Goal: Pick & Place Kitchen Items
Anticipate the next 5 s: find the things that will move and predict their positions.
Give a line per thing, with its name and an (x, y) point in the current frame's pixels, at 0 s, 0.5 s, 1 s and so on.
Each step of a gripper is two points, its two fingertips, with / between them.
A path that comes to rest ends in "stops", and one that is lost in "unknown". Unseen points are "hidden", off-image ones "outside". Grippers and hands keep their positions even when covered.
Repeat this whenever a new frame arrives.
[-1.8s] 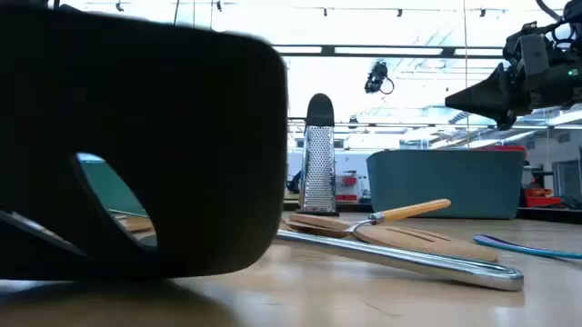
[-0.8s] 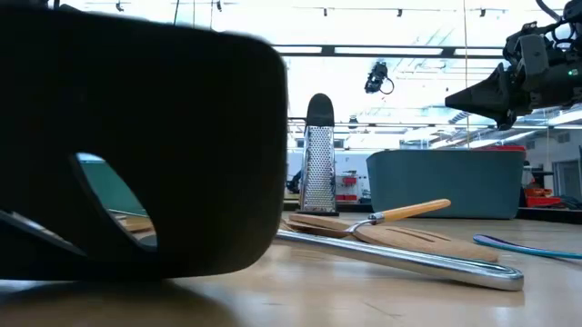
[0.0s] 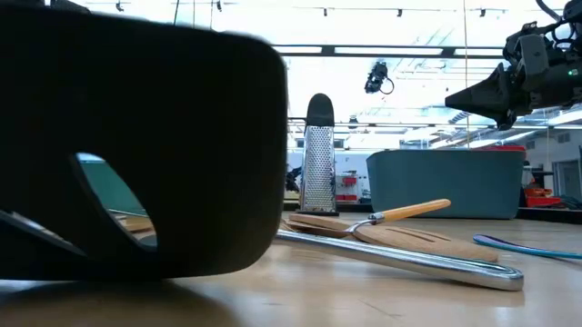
right gripper: (446, 103)/(447, 100) (445, 86)/(446, 83) outside outside outside outside (282, 74)/(283, 70) (258, 110)/(261, 106) (244, 135)/(245, 131) (243, 155)/(238, 150) (245, 174)/(233, 169)

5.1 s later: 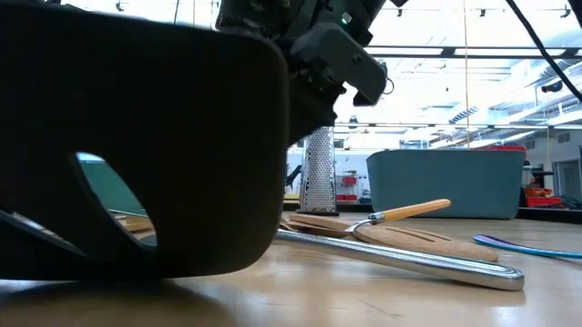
cream-handled knife: hidden hidden hidden hidden hidden hidden (177, 207) (199, 149) (241, 110) (287, 80) (333, 50)
black slotted spatula: (136, 147) (136, 147) (136, 147) (136, 147) (136, 147) (149, 159) (138, 149) stops
right gripper: (246, 178)/(232, 173) (240, 197)/(221, 191) (235, 221)/(216, 214) (232, 228)/(215, 221) (233, 229)/(217, 223) (235, 231)/(224, 226) (232, 213)/(226, 209) (246, 146)/(242, 142) (289, 105)/(286, 102) (337, 75)/(336, 71) (385, 44)/(386, 41)

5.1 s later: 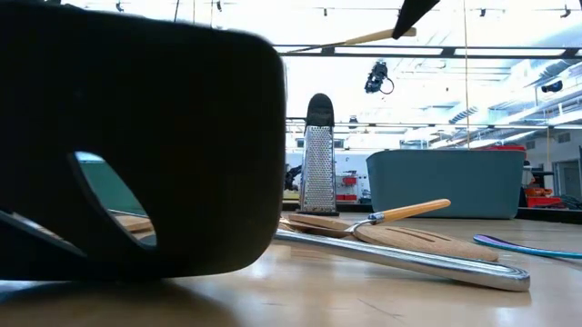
cream-handled knife: (342, 44) (394, 62) (446, 80) (464, 100) (461, 121) (457, 143) (456, 145) hidden hidden hidden hidden
right gripper: (395, 38)/(397, 35) (429, 59)/(431, 56) (464, 81)/(465, 77) (476, 102)/(477, 99) (473, 124)/(475, 121) (470, 146)/(473, 144) (468, 149)/(471, 147) (467, 151)/(470, 149) (454, 140)/(458, 138) (429, 104)/(432, 101) (405, 67)/(406, 64)

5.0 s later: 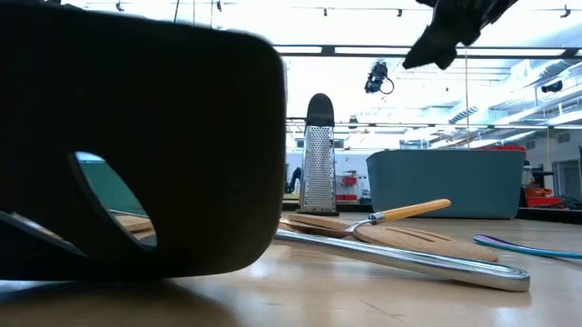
metal spoon with wooden handle: (366, 219) (366, 219) (366, 219) (366, 219) (366, 219) (366, 219) (368, 216) (370, 212) (373, 209) (326, 126) (283, 61)
right gripper: (405, 67)/(406, 64) (387, 74)/(389, 71) (387, 128)/(385, 125) (404, 168)/(391, 167) (414, 194)/(396, 194) (415, 201)/(396, 199) (414, 209)/(398, 205) (414, 217)/(401, 212) (414, 224)/(405, 218) (362, 145)/(358, 140) (310, 84)/(310, 79)
left gripper: (150, 98)/(149, 95) (150, 98)/(149, 95) (150, 98)/(149, 95) (150, 98)/(149, 95) (150, 98)/(149, 95) (150, 98)/(149, 95) (150, 98)/(149, 95) (150, 98)/(149, 95) (150, 98)/(149, 95) (150, 98)/(149, 95) (157, 83)/(157, 81)

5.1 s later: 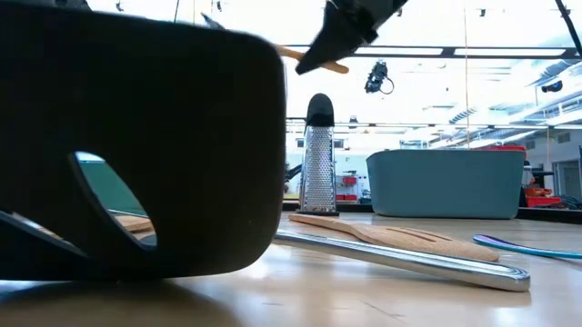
metal spoon with wooden handle: (275, 48) (256, 7) (264, 4) (262, 1) (260, 5) (259, 9) (257, 13) hidden hidden hidden hidden
right gripper: (299, 72)/(300, 67) (262, 29)/(259, 22) (255, 16)/(251, 10) (253, 9)/(249, 3) (254, 13)/(256, 10) (256, 17)/(262, 17) (257, 21)/(268, 25) (269, 26)/(279, 29) (280, 32)/(290, 34) (283, 34)/(292, 38) (283, 38)/(292, 41)
left gripper: (159, 80)/(158, 77) (186, 44)/(185, 42) outside outside outside outside (256, 6)/(256, 11) (237, 40)/(238, 43) (218, 73)/(219, 75) (192, 102)/(194, 104) (179, 127)/(182, 128)

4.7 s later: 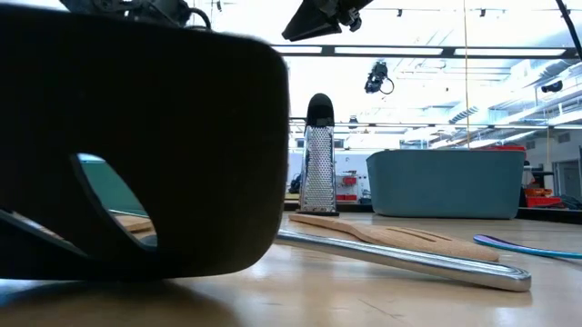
right gripper: (283, 35)/(292, 39) (283, 39)/(292, 43) (283, 37)/(291, 42) (282, 37)/(291, 42) (285, 42)/(293, 46) (287, 46)/(296, 51) (299, 52)/(304, 59) (313, 30)/(314, 17) (317, 37)/(321, 32) (321, 44)/(328, 47) (315, 140)/(310, 135)
left gripper: (182, 114)/(185, 114) (177, 136)/(180, 137) (175, 153)/(178, 153) (173, 154)/(182, 154) (173, 153)/(183, 153) (173, 151)/(184, 151) (195, 120)/(206, 120) (214, 95)/(224, 95) (218, 88)/(228, 88) (222, 81)/(232, 81) (221, 78)/(231, 78)

